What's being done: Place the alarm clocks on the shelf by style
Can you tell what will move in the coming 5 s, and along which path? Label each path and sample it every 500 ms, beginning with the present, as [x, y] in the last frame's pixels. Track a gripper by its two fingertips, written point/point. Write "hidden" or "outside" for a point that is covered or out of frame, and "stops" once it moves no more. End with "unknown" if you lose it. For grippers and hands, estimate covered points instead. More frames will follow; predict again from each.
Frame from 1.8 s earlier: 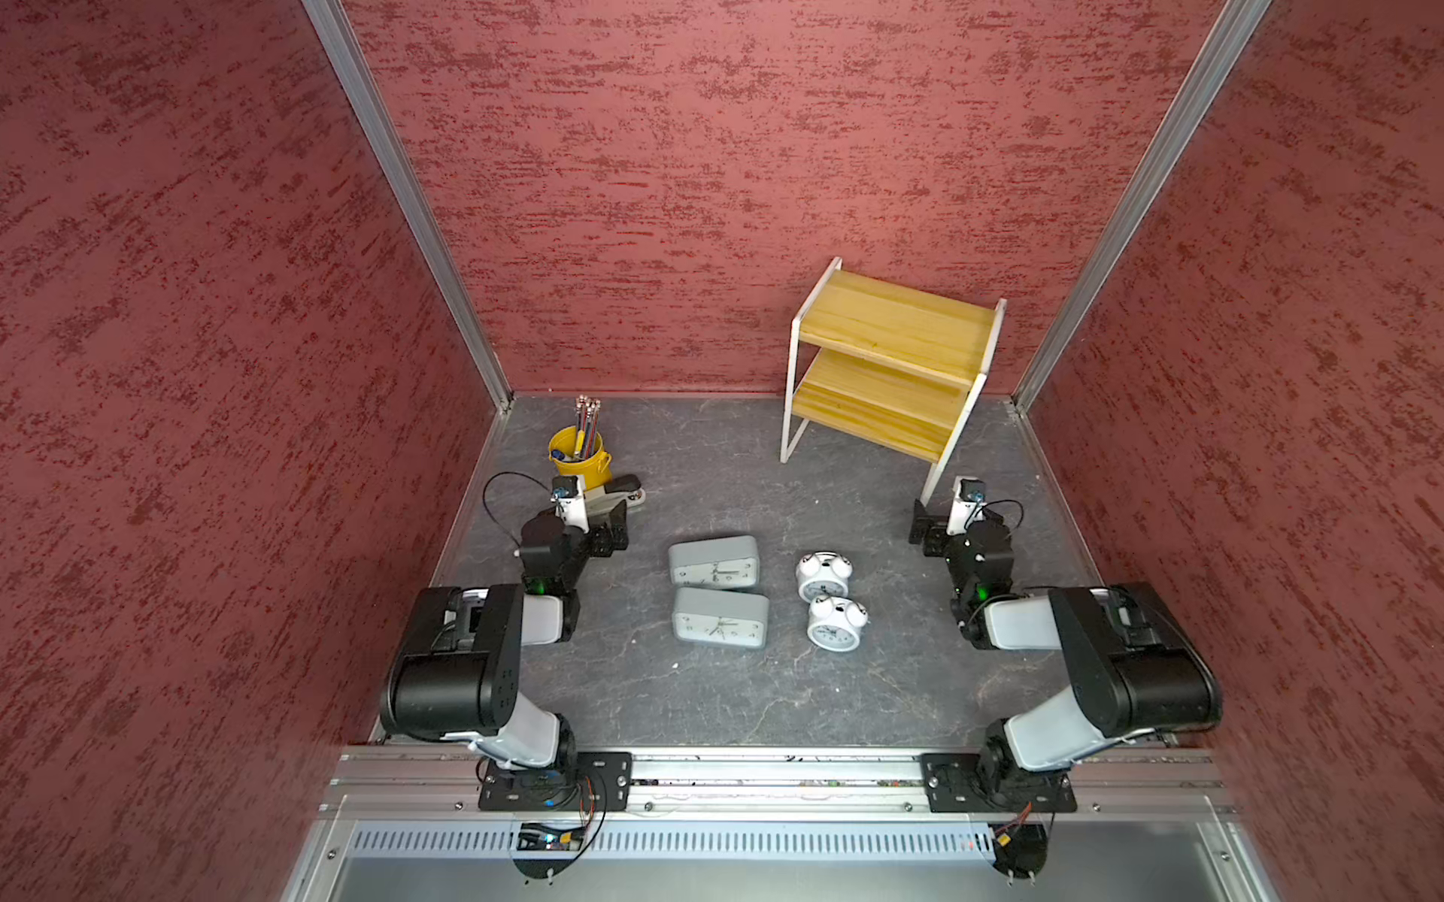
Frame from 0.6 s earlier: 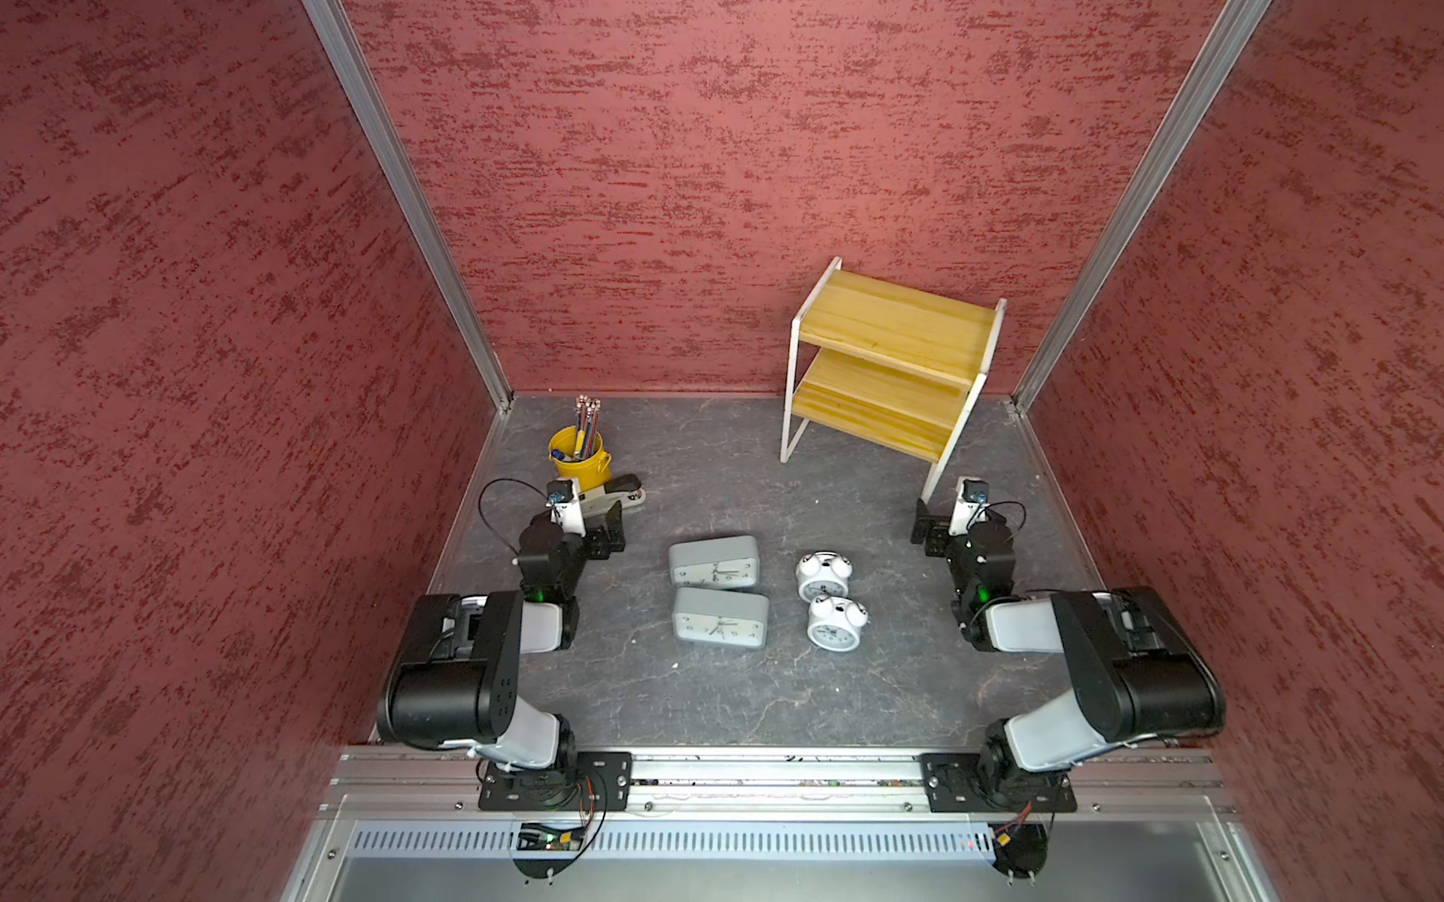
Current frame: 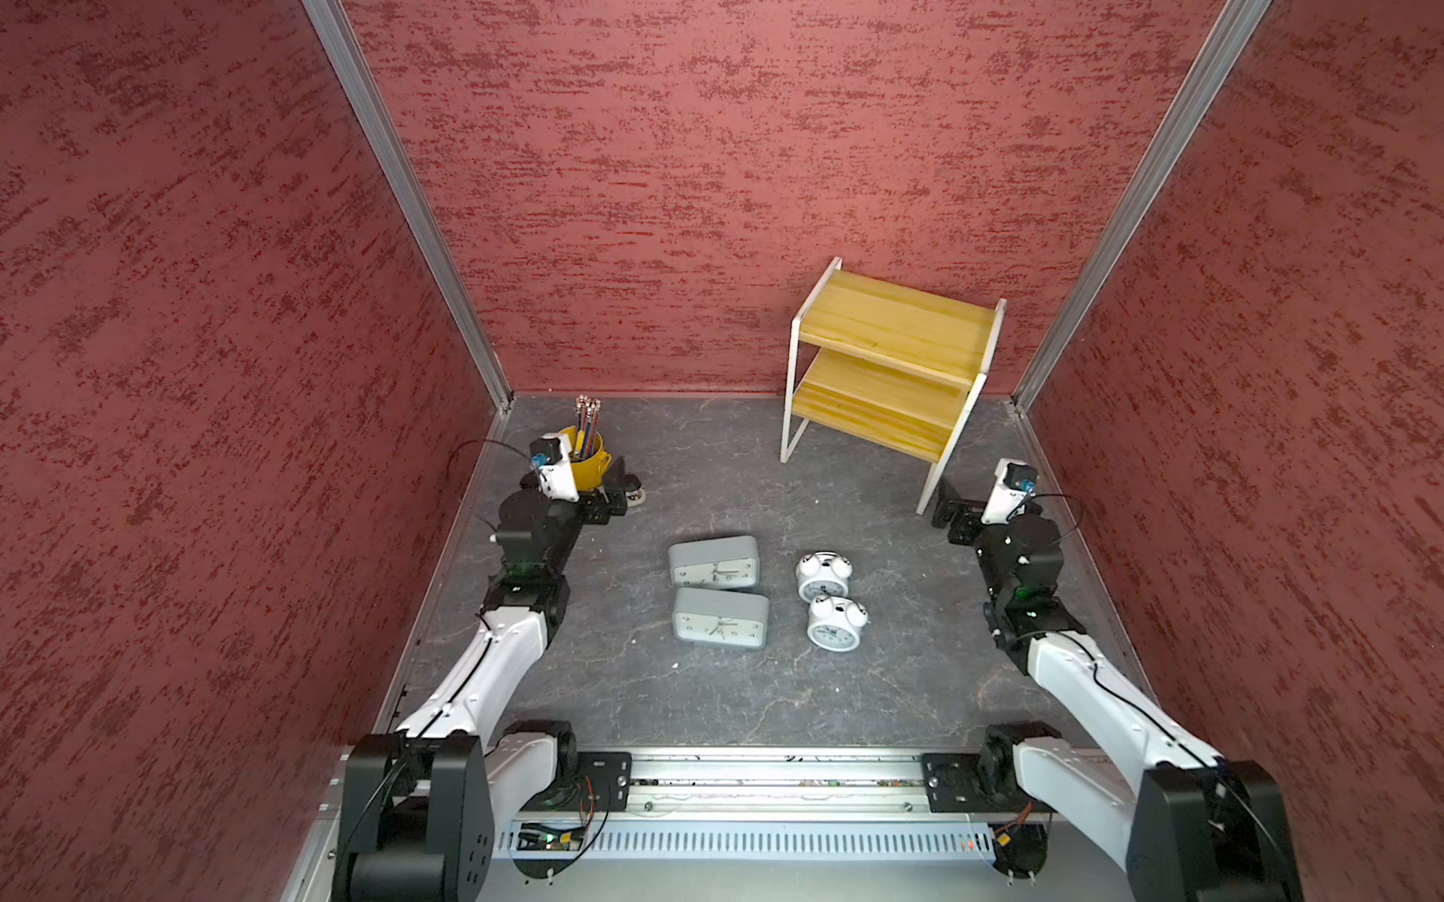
wooden two-tier shelf: [889, 377] [889, 377] [889, 377] [889, 377] [880, 377] [841, 382] [806, 388] [783, 396] stops
robot's left gripper: [566, 459]/[621, 460] [706, 392]/[745, 409] [775, 356]/[801, 371] [794, 359]/[805, 366] [797, 363]/[802, 367] [753, 388]/[759, 391] [714, 413]/[720, 416] [698, 423]/[704, 426] [690, 429]/[720, 442] [668, 457]/[712, 482] [666, 524]/[705, 553]
robot's right gripper: [943, 480]/[1001, 489] [941, 448]/[993, 453] [945, 422]/[984, 424] [950, 408]/[971, 408] [952, 407]/[959, 407] [915, 406]/[921, 404] [877, 408]/[883, 406] [864, 417]/[869, 415] [849, 433]/[870, 425] [852, 463]/[892, 445] [862, 486]/[904, 467]

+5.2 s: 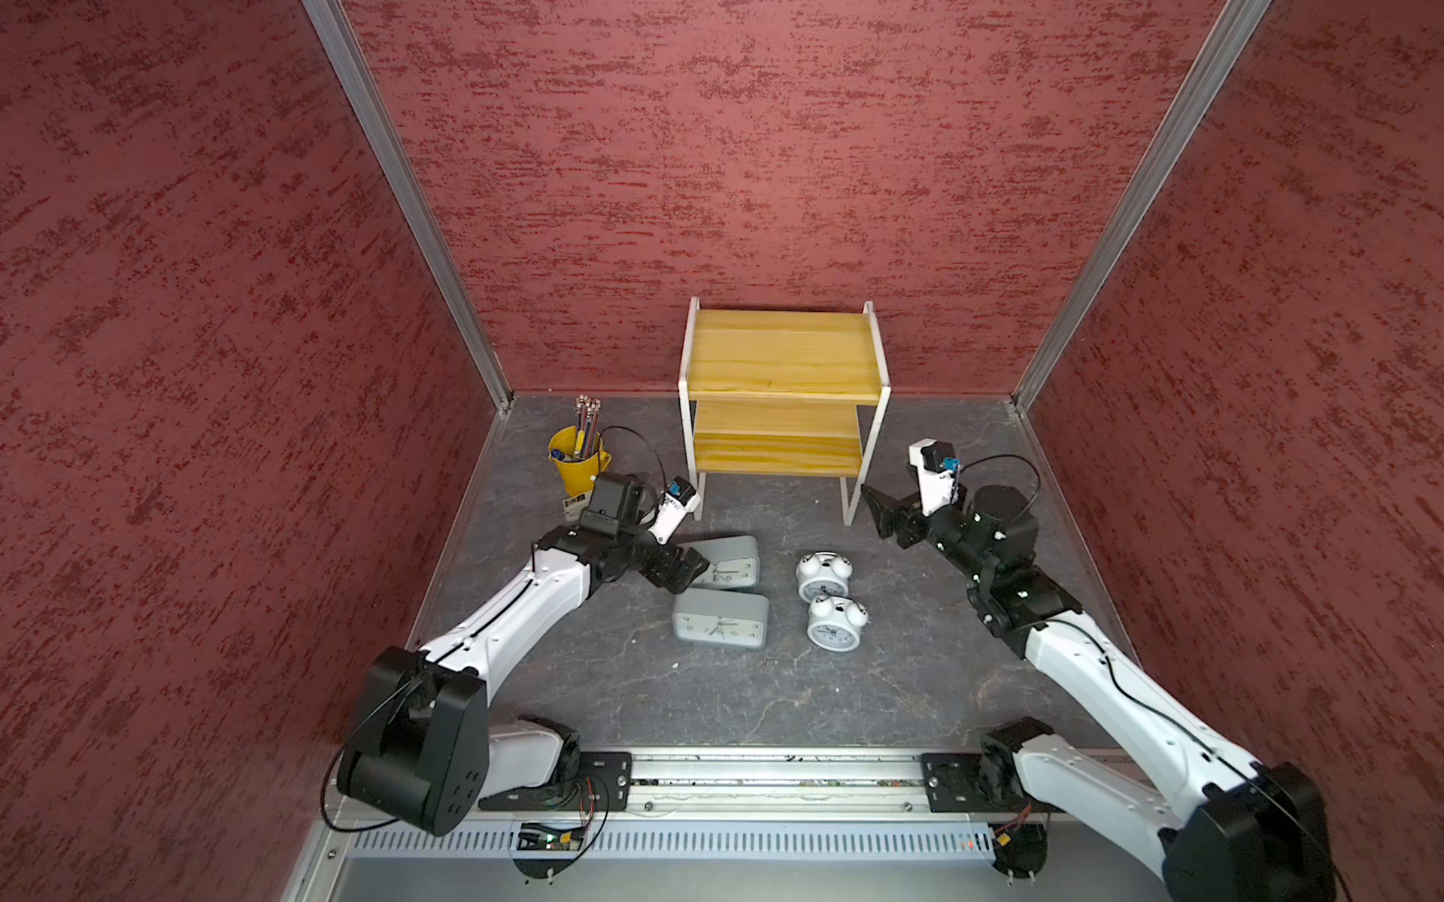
grey rectangular alarm clock: [713, 561] [713, 561] [721, 543] [733, 528] [762, 539] [770, 540] [774, 547] [776, 539] [776, 489] stops
robot's left gripper: [670, 537]/[706, 566] [679, 546]/[705, 573] [690, 552]/[704, 570] [697, 516]/[710, 538] [725, 525]/[733, 550] [736, 523]/[742, 550] [736, 527]/[743, 553] [726, 490]/[746, 538] [701, 483]/[725, 531] [715, 480]/[728, 528] [724, 489]/[732, 526]
robot's right gripper: [863, 487]/[905, 468] [864, 492]/[908, 472] [865, 492]/[909, 472] [845, 499]/[880, 466] [811, 523]/[825, 480] [805, 537]/[810, 503] [805, 540]/[806, 514] [805, 523]/[809, 499] [813, 476]/[818, 452] stops

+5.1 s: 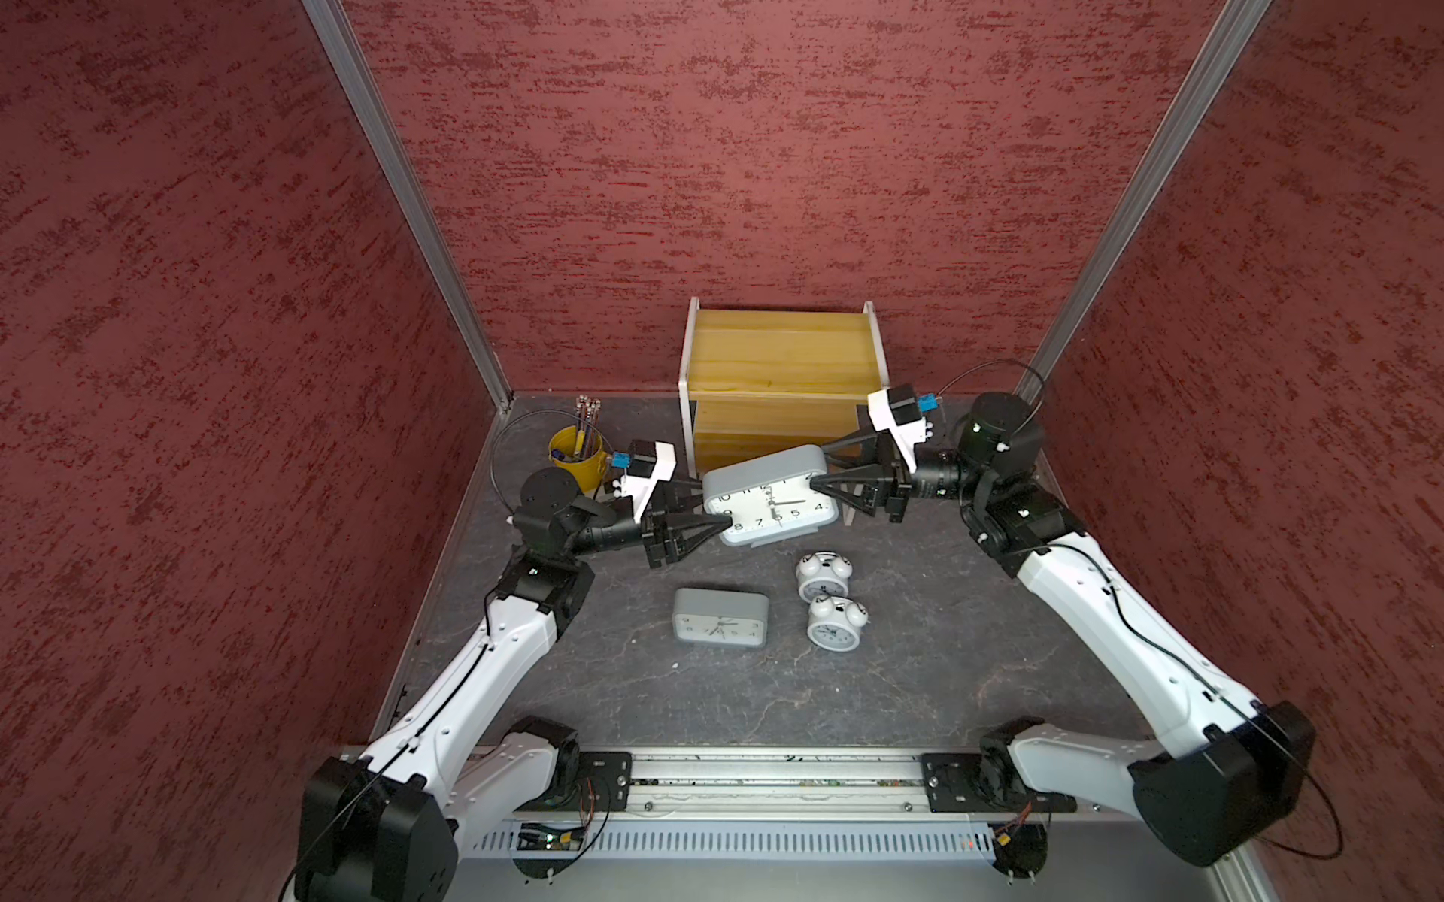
grey rectangular alarm clock: [769, 496] [763, 494] [704, 487] [643, 478] [615, 442] [632, 422] [648, 418] [662, 416] [686, 417] [719, 421] [732, 418]
robot's left gripper: [724, 491]/[731, 520] [717, 488]/[724, 511] [666, 489]/[683, 509] [600, 484]/[622, 498] [576, 443]/[600, 450] [602, 428]/[623, 433] [607, 424]/[627, 429] [630, 414]/[649, 422] [653, 410]/[669, 421] [685, 408]/[698, 422] [696, 403]/[711, 423]
robot's right gripper: [813, 479]/[813, 453] [814, 481]/[823, 442] [858, 464]/[894, 441] [860, 449]/[886, 439] [860, 427]/[875, 422] [859, 420]/[886, 411] [880, 422]/[908, 415] [871, 419]/[889, 413] stops

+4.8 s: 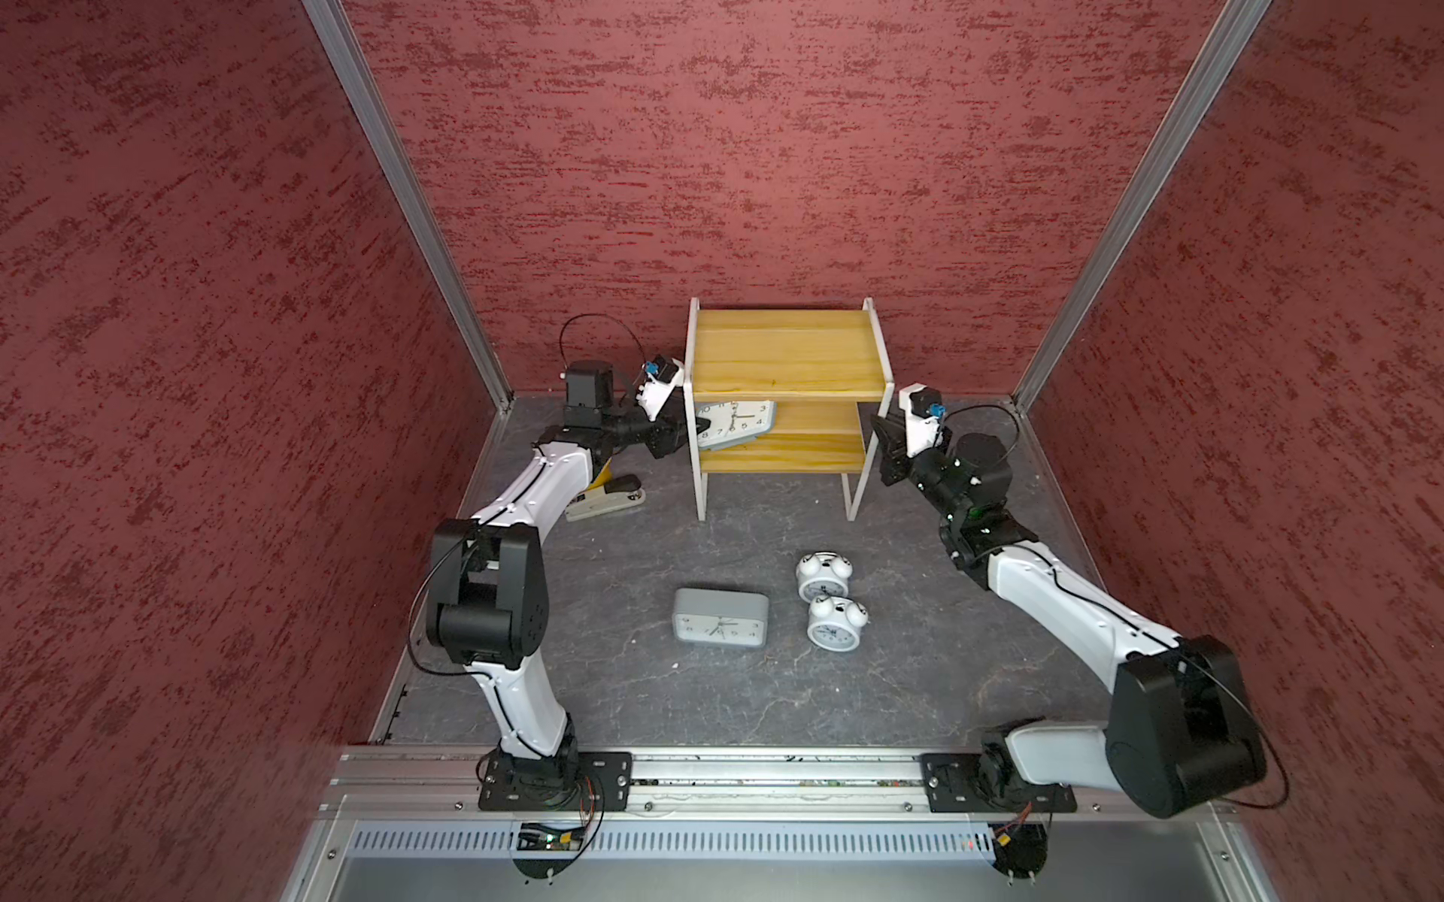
robot's left gripper: [697, 408]/[709, 423] [684, 397]/[708, 424] [679, 407]/[696, 424] [686, 411]/[695, 420] [690, 412]/[699, 421] [692, 412]/[704, 423] [677, 399]/[709, 428] [639, 409]/[686, 437] [622, 461]/[673, 488] [627, 498]/[675, 526] [627, 498]/[675, 527]
robot's right gripper: [872, 417]/[878, 414] [873, 418]/[879, 416] [872, 419]/[878, 416] [872, 419]/[878, 417] [872, 419]/[878, 417] [873, 420]/[879, 417] [867, 424]/[899, 410] [878, 455]/[920, 437] [837, 527]/[866, 497] [771, 623]/[785, 580] [748, 631]/[763, 584]

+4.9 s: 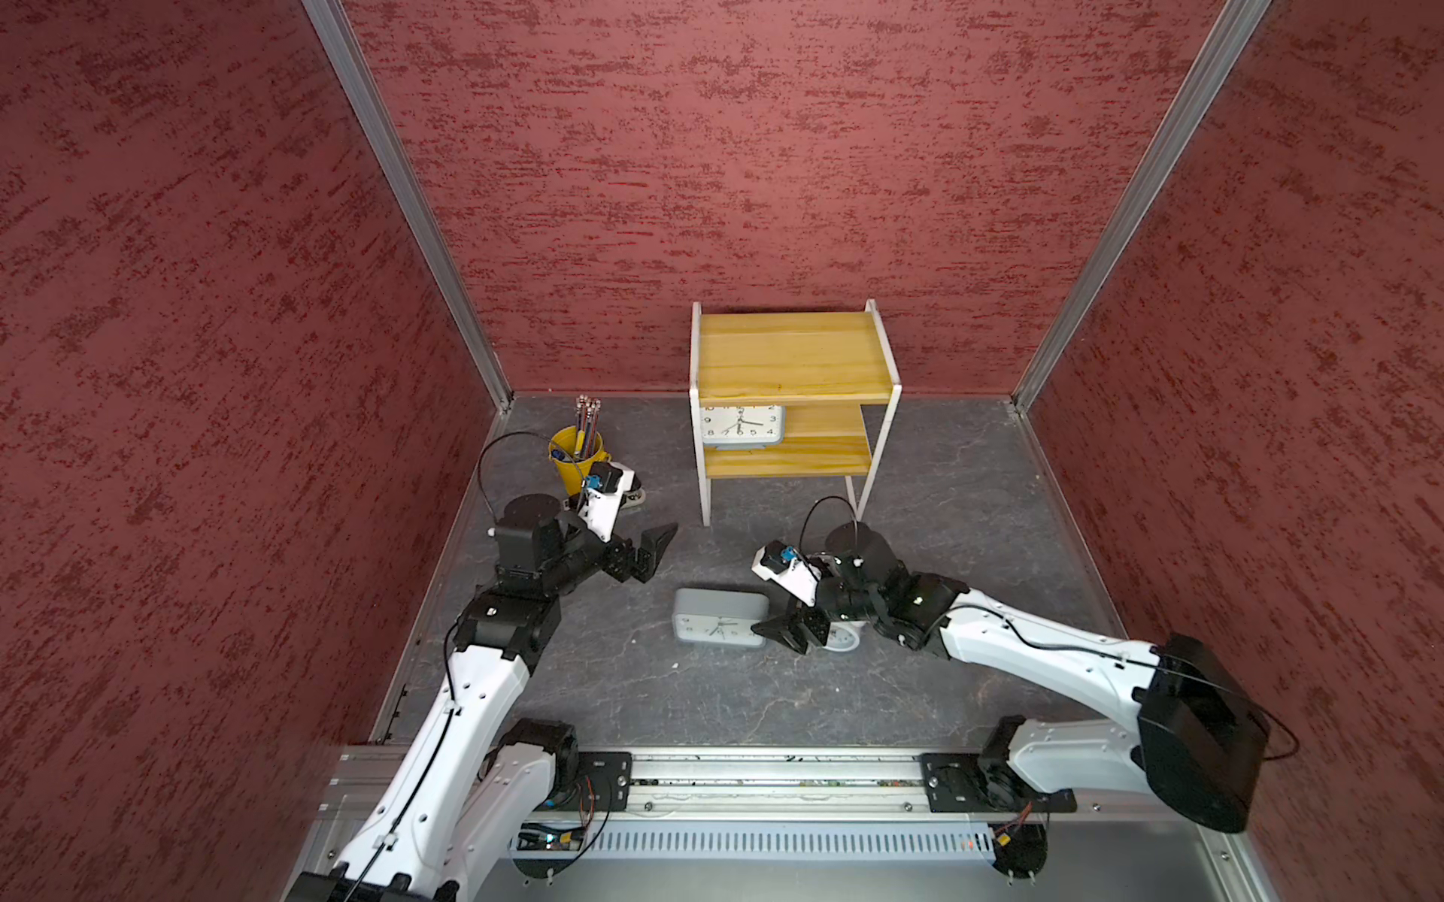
grey rectangular alarm clock: [720, 618] [720, 618] [723, 611] [750, 576] [768, 563] [769, 568] [768, 570] [774, 548] [778, 540] [783, 532] [818, 465]
robot's left gripper: [627, 498]/[675, 527] [627, 498]/[675, 527] [627, 498]/[674, 526] [652, 488]/[691, 527] [691, 491]/[706, 550] [729, 518]/[731, 578] [735, 540]/[735, 563] [734, 518]/[736, 543] [737, 504]/[740, 529] [738, 502]/[740, 526] [674, 433]/[713, 475]
robot's right gripper: [753, 631]/[767, 585] [744, 630]/[759, 586] [747, 622]/[754, 600] [777, 582]/[786, 558] [807, 571]/[813, 545] [808, 578]/[812, 551] [808, 579]/[812, 552] [810, 562]/[823, 517] [816, 549]/[822, 507] [815, 540]/[817, 516] [846, 488]/[855, 466]

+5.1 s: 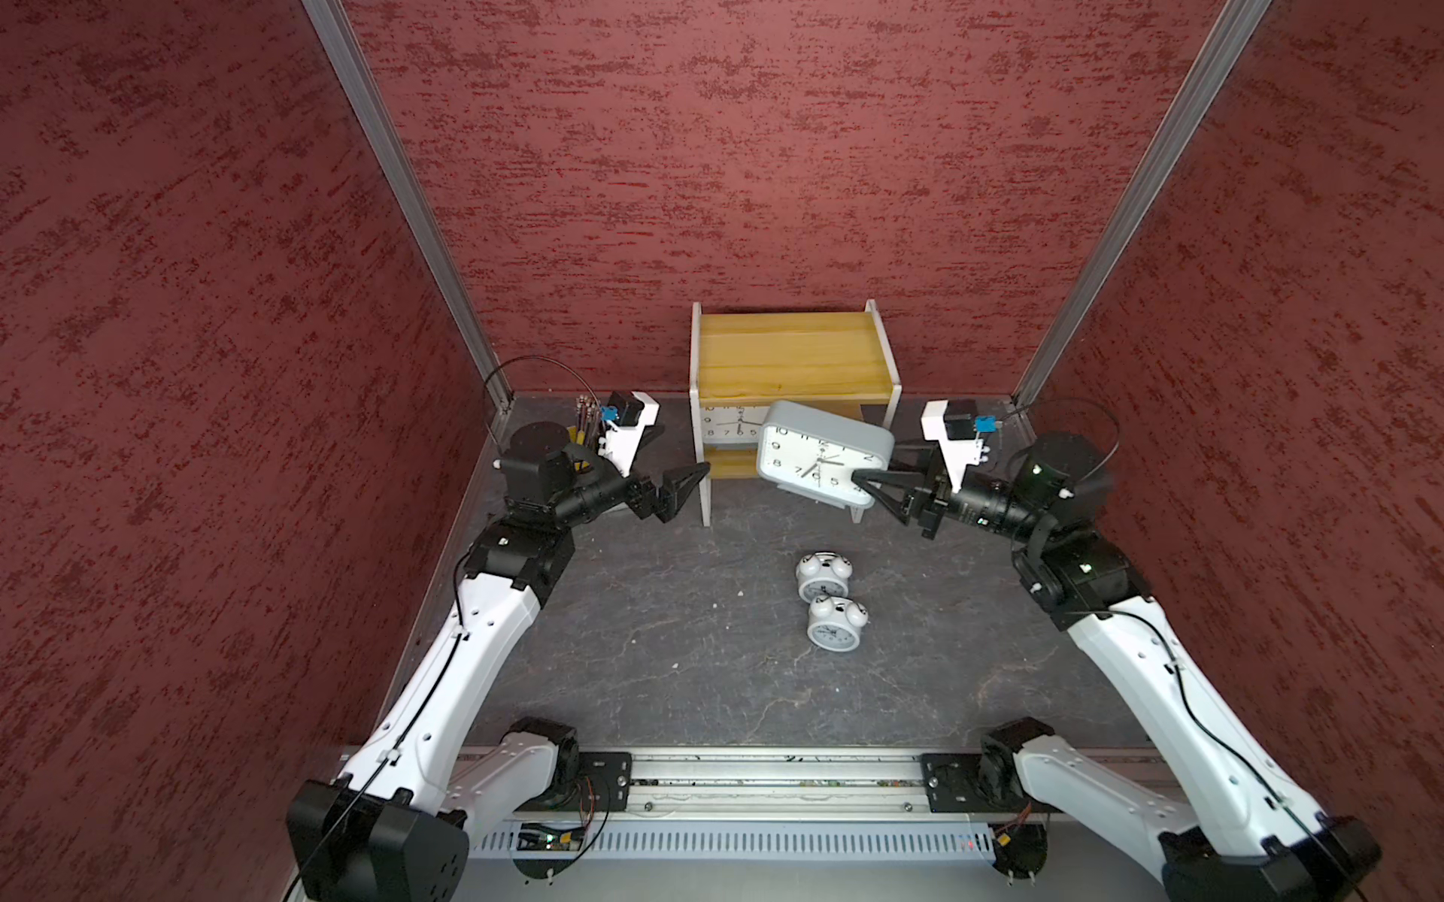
grey rectangular alarm clock: [824, 456] [914, 372] [963, 363] [959, 397] [906, 427] [865, 431] [847, 427] [838, 424] stops
robot's left gripper: [665, 427]/[707, 466] [658, 414]/[703, 438] [677, 409]/[705, 422] [684, 407]/[701, 415] [683, 411]/[692, 415] stops
robot's right gripper: [855, 473]/[865, 450] [926, 383]/[949, 367] [985, 375]/[1017, 371] [961, 415]/[989, 412] [913, 435]/[936, 428] [876, 438]/[894, 427] [863, 430]/[878, 417] [856, 427]/[870, 413] [850, 427]/[861, 413] [846, 431]/[863, 410] [851, 434]/[879, 410]

